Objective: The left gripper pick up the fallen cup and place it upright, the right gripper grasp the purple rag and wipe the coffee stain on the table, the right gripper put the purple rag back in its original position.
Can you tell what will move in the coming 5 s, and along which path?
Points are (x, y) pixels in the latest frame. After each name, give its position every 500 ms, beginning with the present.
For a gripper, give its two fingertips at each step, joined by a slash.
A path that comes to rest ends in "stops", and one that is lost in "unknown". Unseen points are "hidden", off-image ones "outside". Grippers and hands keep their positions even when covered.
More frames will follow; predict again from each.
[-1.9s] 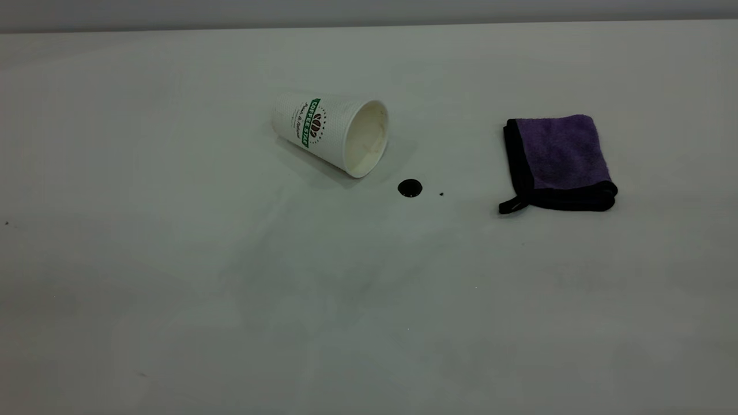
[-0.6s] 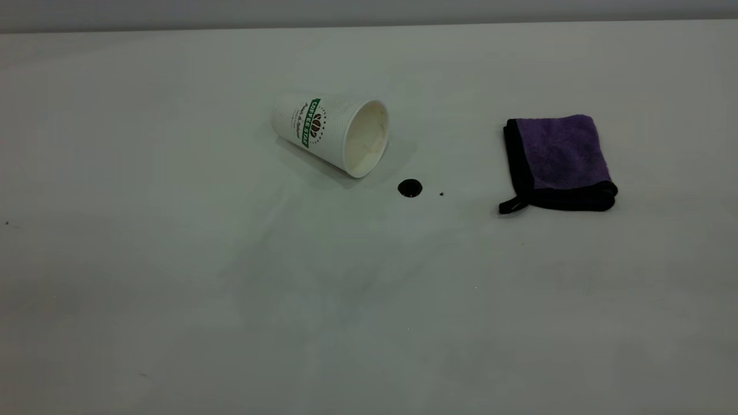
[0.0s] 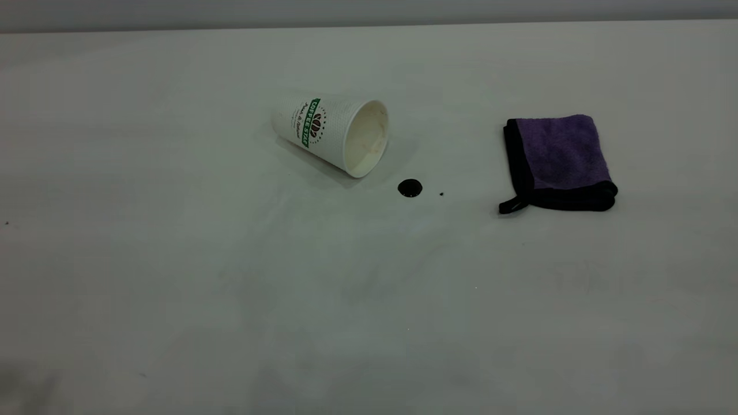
white paper cup: (332, 131) (332, 131) (332, 131) (332, 131) (332, 131) (332, 131) (327, 129) (305, 119) (284, 109) (306, 129) (313, 133)
robot's left gripper: outside outside/(27, 27) (251, 88)/(306, 102) (335, 67)/(384, 92) (330, 68)/(376, 95) (324, 90)/(368, 117) (309, 98)/(348, 127) (292, 90)/(295, 93) (241, 97)/(242, 97) (270, 106)/(270, 106) (277, 112)/(280, 112)

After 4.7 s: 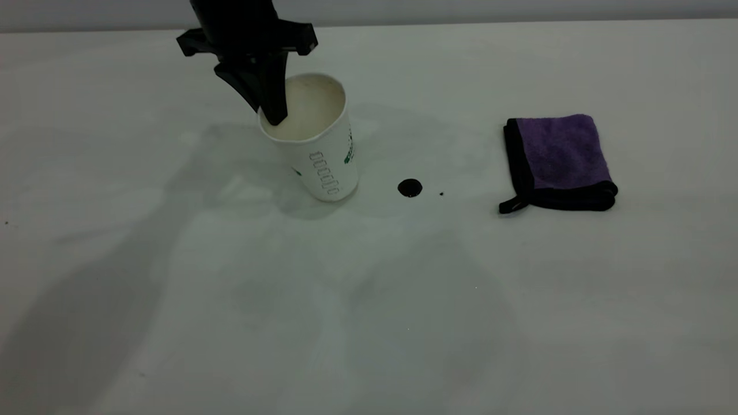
robot's left gripper: (273, 119)/(274, 119) (272, 115)/(278, 115) (254, 114)/(269, 116) (259, 98)/(289, 99) (256, 17)/(287, 20) outside outside outside outside outside outside

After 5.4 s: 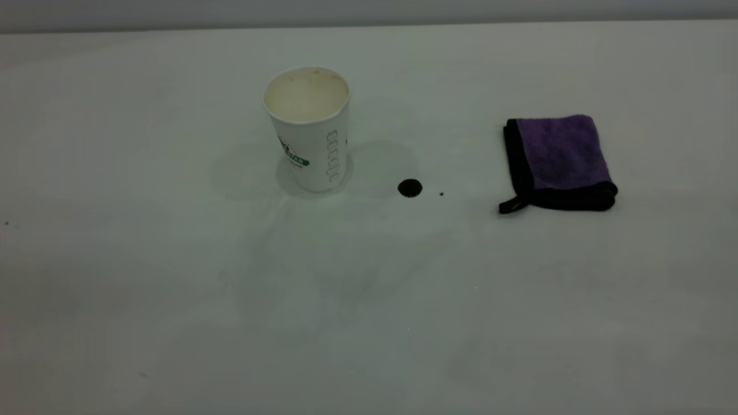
purple rag with black trim: (559, 164) (559, 164) (559, 164) (559, 164) (559, 164) (558, 164) (538, 162) (500, 189) (450, 235) (401, 282) (412, 252)
robot's right gripper: outside outside outside (634, 124)/(675, 104) (567, 148)/(599, 132) (555, 147)/(582, 130) (558, 149)/(561, 147) (472, 159)/(474, 157) (428, 184)/(430, 181) (386, 258)/(388, 255) (397, 242)/(400, 239)

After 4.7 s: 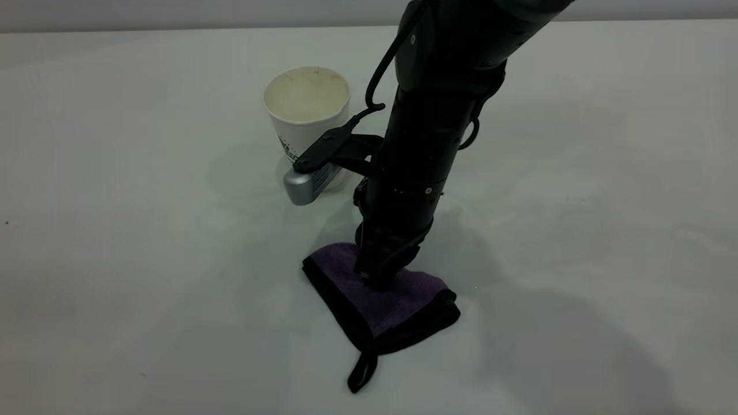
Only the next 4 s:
purple rag with black trim: (379, 302) (437, 212) (552, 167) (566, 165) stops
robot's right gripper: (377, 274)/(379, 271) (441, 195)/(444, 192) (561, 155)/(567, 152) (566, 137)/(594, 126) outside outside outside outside outside

